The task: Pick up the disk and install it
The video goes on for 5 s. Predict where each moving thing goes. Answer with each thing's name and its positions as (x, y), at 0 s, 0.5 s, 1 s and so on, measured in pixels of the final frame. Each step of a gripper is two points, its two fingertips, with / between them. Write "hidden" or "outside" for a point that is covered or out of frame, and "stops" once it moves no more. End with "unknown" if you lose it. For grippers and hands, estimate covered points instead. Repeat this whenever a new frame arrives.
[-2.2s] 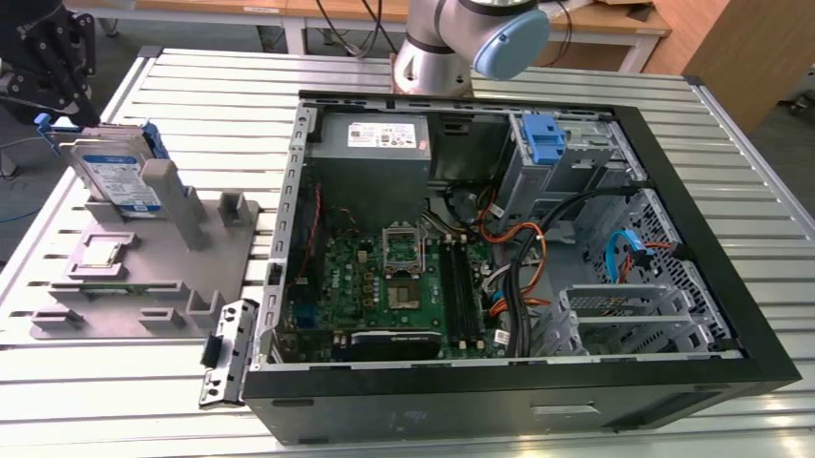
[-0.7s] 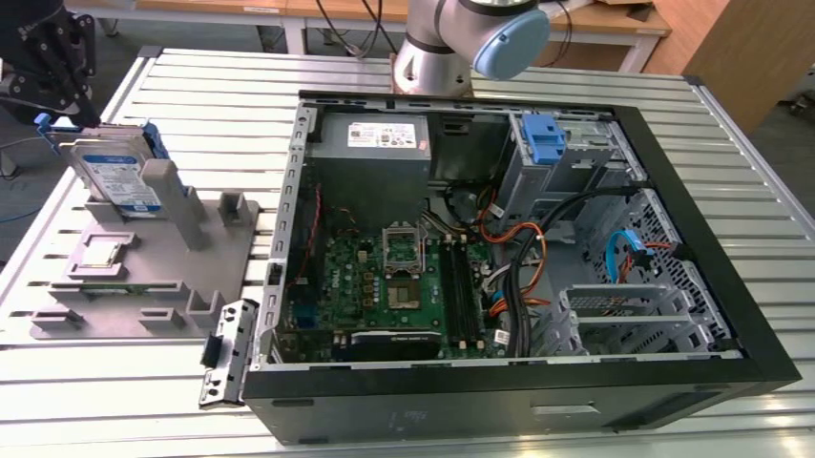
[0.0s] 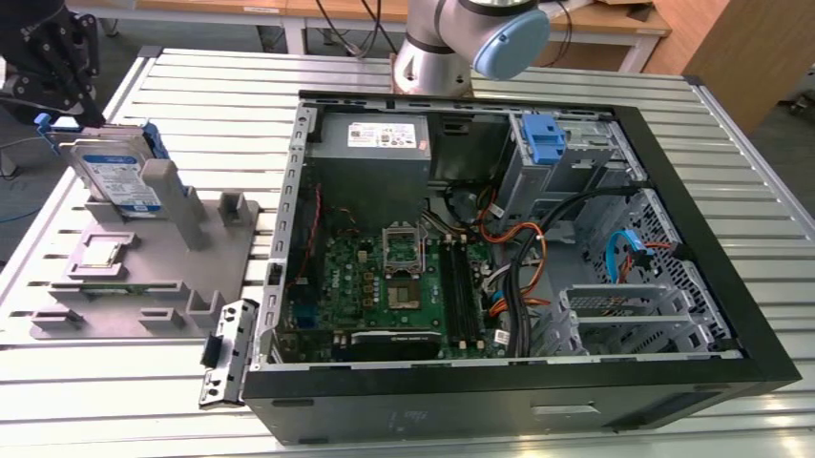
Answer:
gripper: (93, 144)/(93, 144) (94, 144)/(94, 145) (95, 143)/(93, 146) (100, 136)/(87, 153) (103, 131)/(83, 157) (104, 130)/(81, 158) (104, 130)/(82, 158) (106, 133)/(84, 161) (109, 137)/(88, 165) stops

